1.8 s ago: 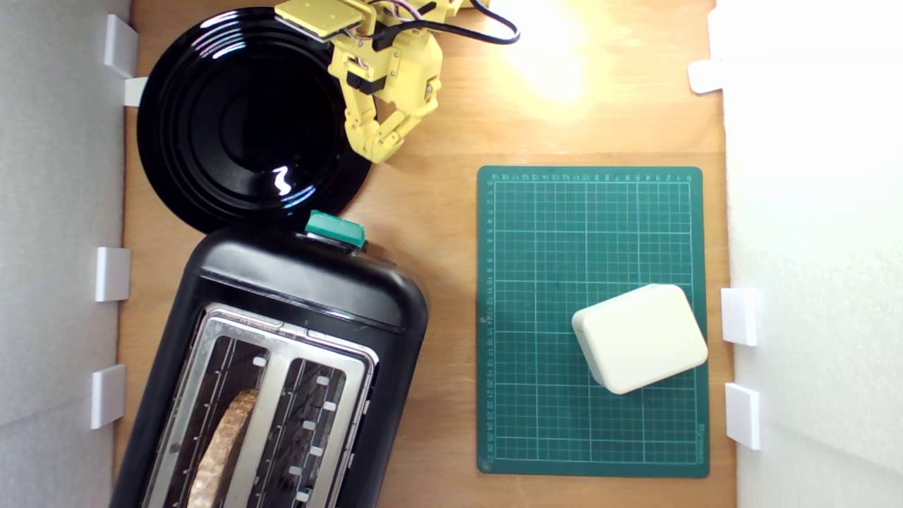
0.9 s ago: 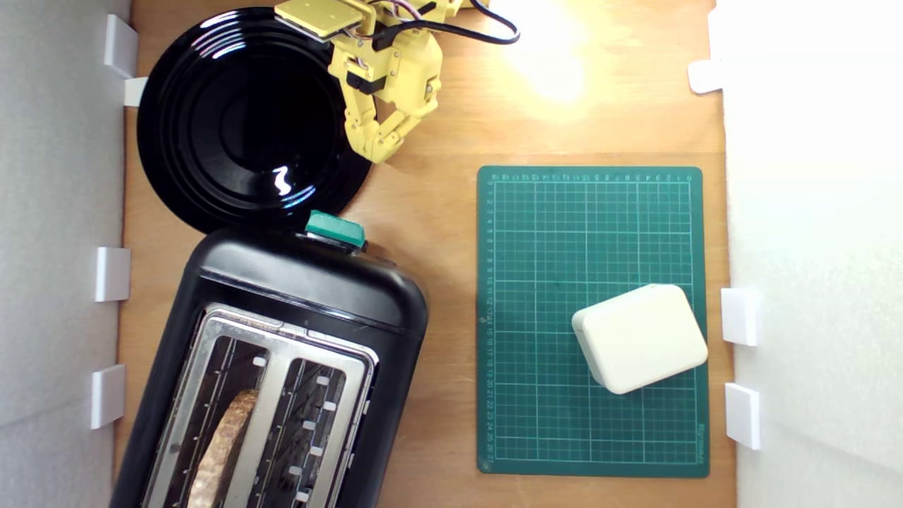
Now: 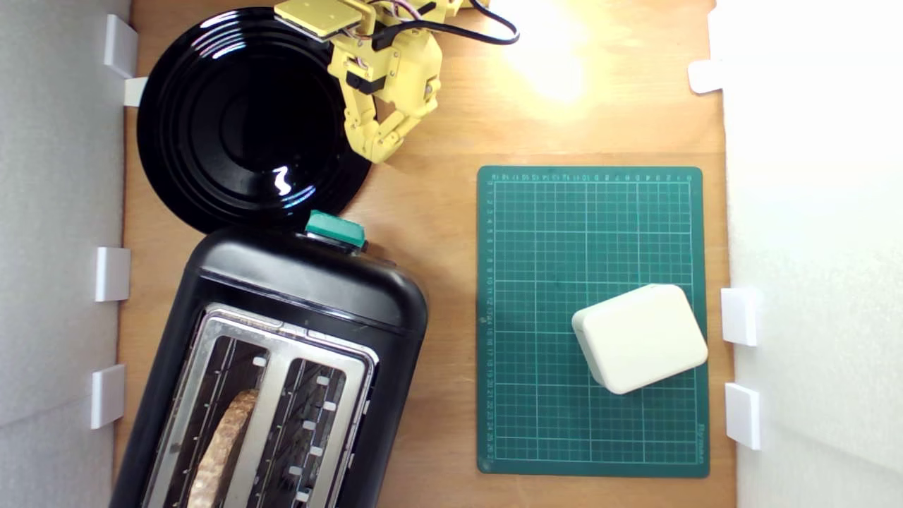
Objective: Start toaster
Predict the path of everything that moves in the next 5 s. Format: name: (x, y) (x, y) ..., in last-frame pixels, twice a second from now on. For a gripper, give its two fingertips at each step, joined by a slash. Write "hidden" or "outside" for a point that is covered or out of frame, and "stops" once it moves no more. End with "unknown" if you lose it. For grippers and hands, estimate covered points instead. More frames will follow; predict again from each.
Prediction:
yellow robot gripper: (370, 158)/(378, 161) (370, 158)/(378, 161) (360, 147)/(368, 151) (348, 159)/(356, 164) (342, 185)/(351, 189) (340, 204)/(350, 208) (338, 218)/(348, 222) (332, 231)/(342, 236) (326, 231)/(336, 235) (336, 222)/(346, 227) (334, 224)/(344, 229)

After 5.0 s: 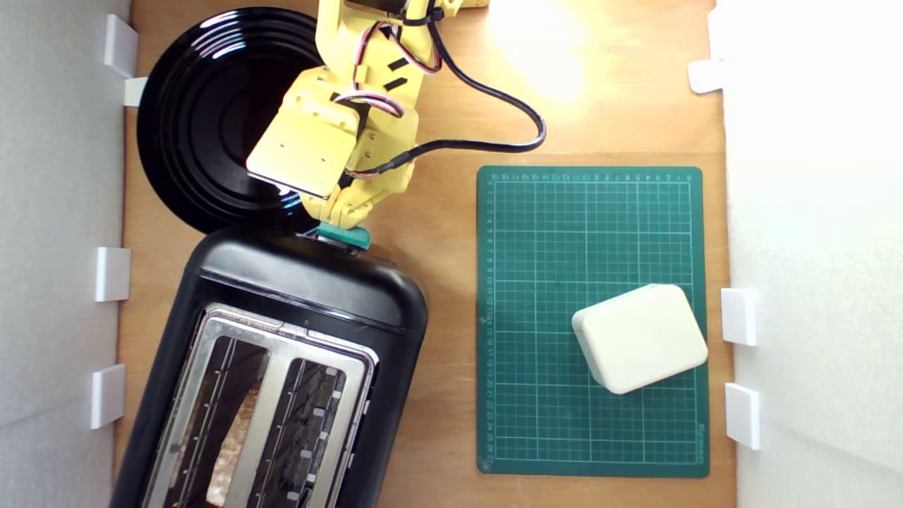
yellow robot gripper: (334, 224)/(344, 229) (332, 238)/(341, 241) (336, 237)/(346, 240) (337, 237)/(347, 240) (337, 237)/(347, 240) (337, 239)/(347, 242) (336, 241)/(346, 244) (336, 241)/(346, 244) (345, 226)/(354, 229) (348, 193)/(357, 196) (355, 159)/(364, 163)

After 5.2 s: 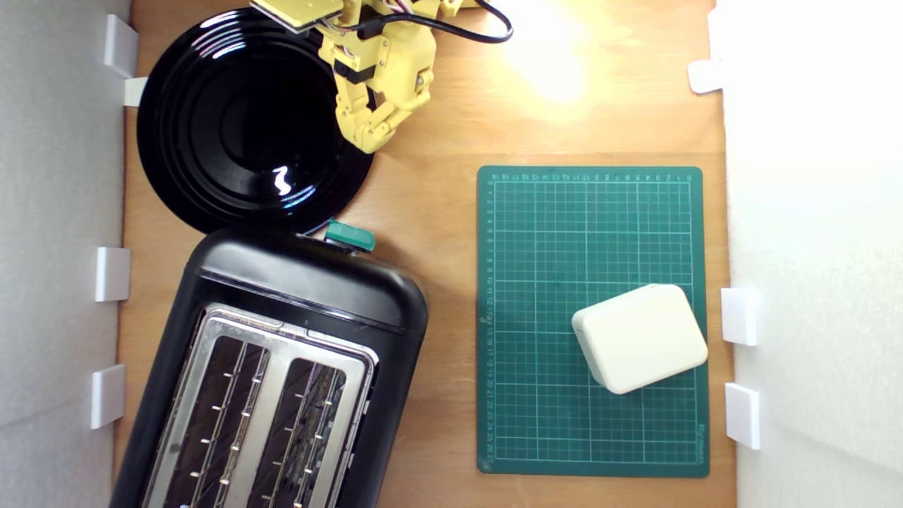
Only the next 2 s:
yellow robot gripper: (360, 148)/(368, 152) (362, 148)/(370, 151) (365, 152)/(374, 154) (375, 160)/(384, 163) (375, 162)/(384, 165)

